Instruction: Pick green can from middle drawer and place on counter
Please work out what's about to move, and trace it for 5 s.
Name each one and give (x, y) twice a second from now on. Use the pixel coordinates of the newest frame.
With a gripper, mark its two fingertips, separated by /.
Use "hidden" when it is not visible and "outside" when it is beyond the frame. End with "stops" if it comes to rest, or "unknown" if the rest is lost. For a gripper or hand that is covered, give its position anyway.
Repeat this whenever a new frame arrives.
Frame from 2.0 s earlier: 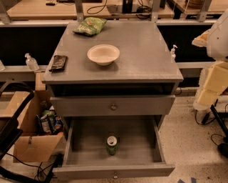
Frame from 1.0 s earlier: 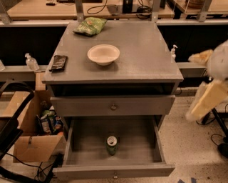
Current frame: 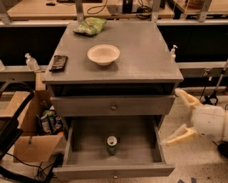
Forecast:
robot gripper: (176, 90)/(161, 143) (184, 92)/(169, 148) (170, 98)/(154, 150) (154, 106)/(138, 153) (145, 110)/(128, 153) (135, 114)/(120, 154) (124, 118)/(112, 156) (115, 121)/(106, 158) (112, 124)/(105, 159) (110, 132)/(106, 152) (110, 135)/(107, 150)

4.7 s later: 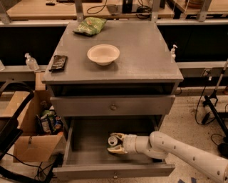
green can: (113, 145) (112, 147) (120, 141) (132, 128) (144, 108) (142, 107) (146, 99) (153, 83) (162, 52) (166, 25) (165, 10)
robot gripper: (111, 134)/(108, 149) (110, 135)/(107, 150) (118, 128)/(114, 144) (131, 114)/(127, 130) (145, 93)/(140, 108) (143, 92)/(138, 107) (146, 83)/(141, 98) (153, 64)/(148, 80) (161, 32)/(156, 47) (167, 8)/(161, 19) (166, 3)/(161, 8)

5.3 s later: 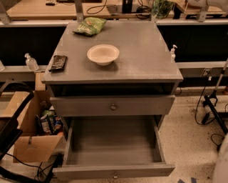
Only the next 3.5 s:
green can: (165, 0) (157, 7) (149, 14) (145, 22) (149, 31) (150, 34) stops
robot gripper: (166, 0)/(160, 0) (157, 2)/(151, 5) (147, 4)/(142, 9) (143, 8)/(138, 15) (146, 18)/(141, 24) (148, 22)/(143, 28) stops

